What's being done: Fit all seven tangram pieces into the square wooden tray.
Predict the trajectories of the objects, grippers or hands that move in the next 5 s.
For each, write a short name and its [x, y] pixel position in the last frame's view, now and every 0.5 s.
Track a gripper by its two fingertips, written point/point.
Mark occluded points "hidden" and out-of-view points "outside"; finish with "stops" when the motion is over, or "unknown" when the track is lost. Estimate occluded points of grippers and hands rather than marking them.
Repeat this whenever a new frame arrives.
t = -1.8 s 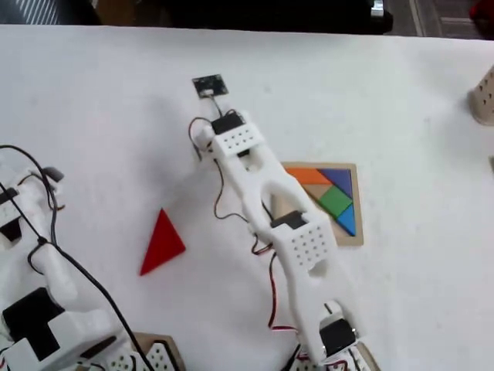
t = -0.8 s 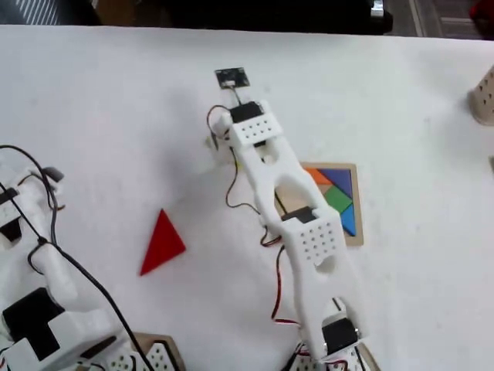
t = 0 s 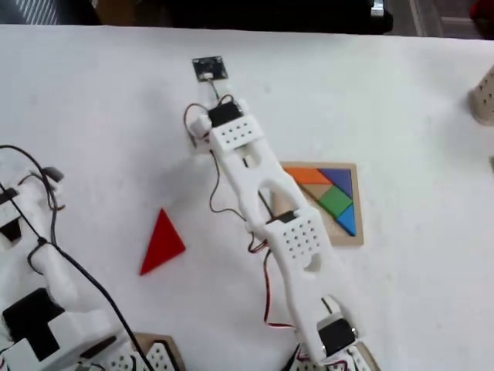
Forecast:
right gripper: [220, 148]/[235, 143] [239, 148]/[255, 144] [231, 153]/[246, 148] [229, 153]/[242, 145] [232, 153]/[245, 145] [238, 149]/[252, 141] [241, 151]/[256, 143] [243, 157]/[259, 151] [240, 164]/[257, 155] [237, 161]/[254, 151] [236, 152]/[253, 144]

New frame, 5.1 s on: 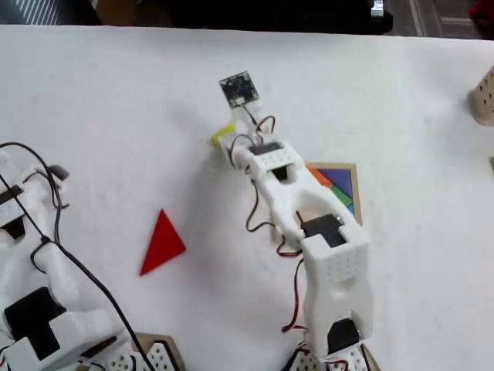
yellow triangle piece: [232, 139] [232, 139] [232, 139] [232, 139] [232, 139] [232, 139] [235, 143] [256, 186] [263, 198] hidden hidden
left gripper: [66, 175]/[52, 179] [66, 175]/[52, 179] [66, 175]/[52, 179] [67, 176]/[53, 180] [68, 177]/[54, 180] [69, 177]/[55, 180] [69, 177]/[55, 180] [69, 177]/[55, 180] [69, 177]/[55, 180] [90, 174]/[76, 177] [103, 177]/[89, 179]
right gripper: [235, 150]/[253, 142] [241, 157]/[258, 147] [239, 147]/[257, 141] [231, 146]/[248, 136] [225, 143]/[242, 132] [221, 132]/[242, 128] [228, 139]/[245, 133] [251, 178]/[265, 172] [260, 197]/[274, 190] [263, 209]/[277, 202] [259, 206]/[274, 200]

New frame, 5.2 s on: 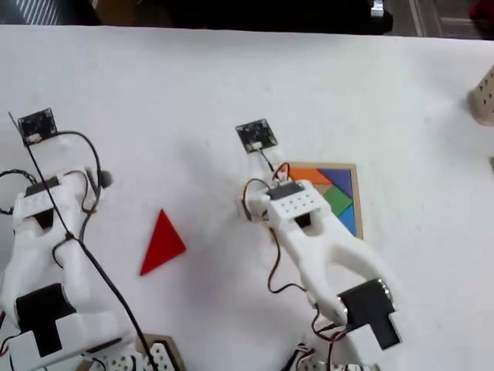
yellow triangle piece: hidden hidden hidden [265, 196] hidden hidden [281, 204] [293, 211] [303, 208] [300, 207] [306, 209]
right gripper: [257, 203]/[272, 197] [254, 199]/[269, 192] [251, 199]/[266, 192] [248, 200]/[263, 193] [247, 203]/[261, 196] [258, 199]/[272, 192] [269, 205]/[284, 200] [286, 210]/[301, 207] [300, 206]/[317, 205] [295, 207]/[312, 205] [303, 206]/[319, 205]

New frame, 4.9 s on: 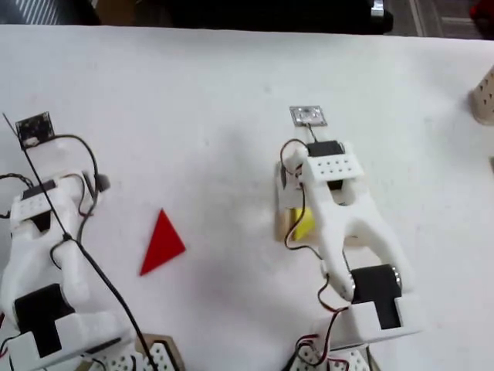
left gripper: [106, 183]/[92, 185] [107, 184]/[93, 185] [110, 198]/[96, 199] [113, 212]/[99, 212] [113, 220]/[99, 219] [113, 229]/[99, 227] [112, 235]/[99, 232] [112, 233]/[98, 230] stops
right gripper: [299, 205]/[315, 203] [316, 211]/[332, 211] [330, 219]/[346, 221] [344, 227]/[360, 230] [338, 228]/[355, 230] [332, 229]/[349, 230] [327, 230]/[344, 230] [326, 229]/[343, 228] [325, 227]/[342, 227] [319, 224]/[336, 223] [312, 220]/[329, 218]

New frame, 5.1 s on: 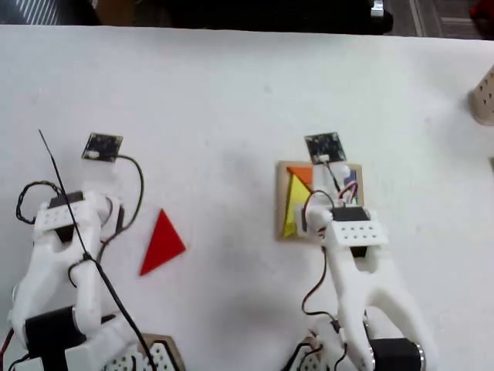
left gripper: [110, 230]/[96, 227] [110, 230]/[96, 227] [110, 230]/[96, 227] [107, 229]/[94, 227] [80, 230]/[67, 231] [15, 242]/[4, 249] [9, 245]/[0, 254] [11, 244]/[1, 252] [15, 240]/[3, 248] stops
right gripper: [311, 220]/[328, 217] [312, 218]/[329, 216] [313, 216]/[330, 214] [302, 217]/[319, 213] [241, 230]/[256, 222] [174, 253]/[187, 237] [161, 256]/[183, 230] [160, 254]/[198, 221] [169, 242]/[203, 222] [168, 247]/[197, 226] [165, 255]/[189, 232]

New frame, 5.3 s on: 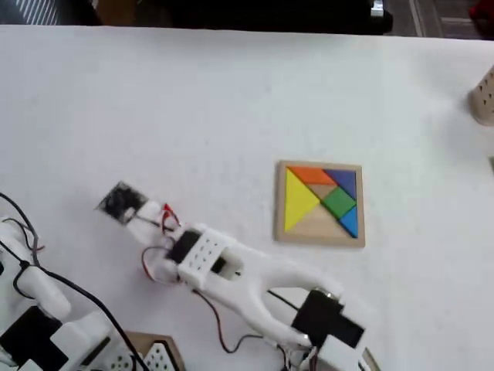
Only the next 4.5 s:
red triangle piece: [166, 239] hidden hidden [173, 231] [186, 224] [204, 209] [208, 206] stops
left gripper: [19, 241]/[7, 249] [19, 241]/[7, 249] [19, 241]/[7, 249] [19, 241]/[7, 249] [20, 242]/[8, 250] [22, 241]/[10, 249] [69, 213]/[55, 218] [172, 206]/[157, 206] [200, 218]/[184, 214] [196, 225]/[181, 216]
right gripper: [163, 260]/[184, 235] [167, 256]/[187, 233] [171, 252]/[189, 231] [158, 249]/[179, 232] [184, 239]/[201, 224] [212, 226]/[227, 213] [256, 195]/[273, 188] [269, 186]/[286, 180] [278, 182]/[295, 178] [278, 182]/[295, 177]

